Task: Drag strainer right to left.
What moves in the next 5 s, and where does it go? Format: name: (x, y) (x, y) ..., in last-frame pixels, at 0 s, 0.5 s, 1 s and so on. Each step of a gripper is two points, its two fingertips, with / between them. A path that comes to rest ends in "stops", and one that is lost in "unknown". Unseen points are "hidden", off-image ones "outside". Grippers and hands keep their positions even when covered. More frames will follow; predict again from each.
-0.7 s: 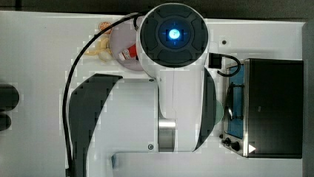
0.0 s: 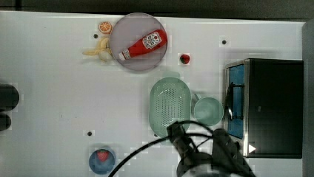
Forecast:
green oval strainer: (170, 107) (170, 107) (170, 107) (170, 107) (162, 105) (153, 104) (142, 105) (129, 106) (112, 103) (96, 104) (81, 103)
gripper: (198, 163)/(178, 131) (176, 120)/(164, 96) (171, 123)/(166, 103) (164, 114)/(161, 94) (159, 119)/(158, 100) (137, 115)/(136, 96) (128, 117)/(128, 97) (113, 117)/(113, 98) (99, 115)/(99, 95) (81, 114)/(83, 94) (65, 113)/(67, 93)

